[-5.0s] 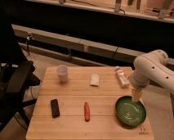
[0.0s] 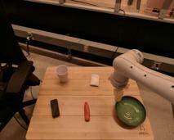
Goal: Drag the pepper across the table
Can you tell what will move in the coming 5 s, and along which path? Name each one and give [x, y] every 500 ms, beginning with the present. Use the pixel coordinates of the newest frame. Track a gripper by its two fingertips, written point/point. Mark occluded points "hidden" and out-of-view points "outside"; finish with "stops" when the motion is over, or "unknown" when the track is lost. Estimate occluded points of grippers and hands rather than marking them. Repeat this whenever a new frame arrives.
robot's right gripper: [117, 100]/[110, 81] [114, 101]/[106, 82] [112, 102]/[103, 84] [110, 103]/[100, 85] [107, 103]/[95, 87] [105, 104]/[92, 89] [104, 105]/[90, 91] [102, 106]/[87, 92] [100, 107]/[86, 94] [99, 108]/[85, 95] [99, 109]/[85, 96]

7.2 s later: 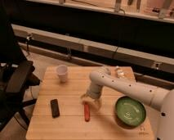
robot's right gripper: [98, 109]/[83, 99] [98, 109]/[82, 99] [97, 110]/[81, 102] [97, 113]/[80, 107] [93, 115]/[83, 111] [89, 113]/[88, 112] [89, 113]/[88, 112] [89, 112]/[88, 112] [89, 112]/[88, 112] [90, 111]/[88, 110] [90, 110]/[89, 109]

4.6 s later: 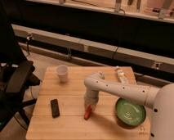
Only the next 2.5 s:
red pepper: [89, 111] [89, 110] [89, 109] [88, 108] [89, 107] [89, 106]
robot's right gripper: [90, 111]/[89, 110] [90, 109]/[89, 109] [90, 108]/[89, 108] [90, 107]/[89, 107] [90, 106]/[89, 106] [90, 105]/[89, 105]

